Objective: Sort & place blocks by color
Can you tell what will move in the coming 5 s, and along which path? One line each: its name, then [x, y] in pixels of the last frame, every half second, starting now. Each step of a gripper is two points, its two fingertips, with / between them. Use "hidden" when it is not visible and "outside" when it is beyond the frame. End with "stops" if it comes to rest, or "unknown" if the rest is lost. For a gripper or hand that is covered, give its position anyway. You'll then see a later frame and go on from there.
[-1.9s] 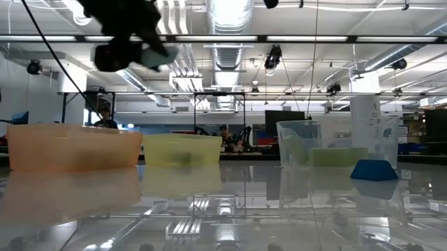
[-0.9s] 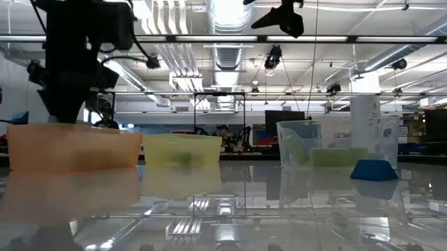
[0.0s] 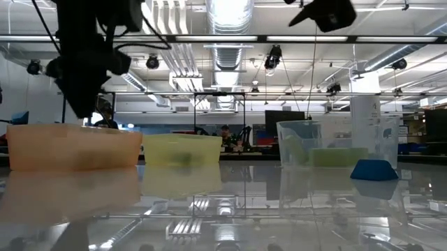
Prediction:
dark blue trapezoid block: [374, 171] [374, 171] [374, 171] [374, 171] [374, 170] [321, 140] [225, 89] [189, 95] [177, 117] [170, 130] [166, 141]
robot's left gripper: [77, 118]/[85, 118] [137, 82]/[143, 77] [141, 70]/[146, 64] [145, 68]/[151, 62] [152, 64]/[158, 57] [159, 57]/[166, 49] [179, 24]/[185, 11] [163, 4]/outside [156, 3]/outside [158, 8]/outside [157, 10]/outside
robot's right gripper: outside/[286, 24] [336, 57]/[350, 77] [403, 134]/[366, 138] [403, 175]/[365, 173] [387, 179]/[364, 177] [351, 154]/[338, 154] [213, 76]/[217, 81] [185, 91]/[190, 95] [172, 126]/[178, 130] [167, 127]/[174, 132] [169, 113]/[177, 120]

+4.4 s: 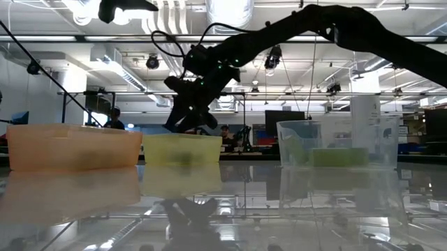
dark blue trapezoid block: [171, 128] [167, 139] [163, 150] [159, 160] stops
robot's left gripper: [158, 8]/outside [157, 9]/outside [147, 13]/[150, 0] [127, 3]/[127, 3] [116, 8]/[116, 8] [106, 11]/[106, 11] [107, 23]/[107, 23] [108, 34]/[108, 34] [108, 39]/[108, 39] [113, 54]/[113, 54] [113, 66]/[113, 66]
robot's right gripper: [168, 127]/[174, 132] [169, 122]/[178, 129] [165, 52]/[169, 60] [177, 19]/[180, 29] [223, 4]/[223, 18] outside/[276, 8] [316, 21]/[313, 31] [339, 35]/[335, 45] [346, 45]/[344, 53] [340, 59]/[340, 67] [340, 62]/[340, 70]

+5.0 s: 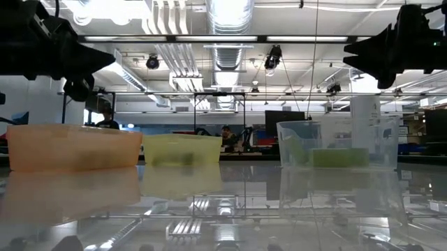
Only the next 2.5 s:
robot's left gripper: [113, 66]/[113, 66] [114, 77]/[114, 77] [114, 86]/[114, 86] [114, 93]/[114, 93] [114, 97]/[114, 97] [114, 98]/[114, 98]
robot's right gripper: [340, 62]/[340, 70] [341, 79]/[342, 86] stops

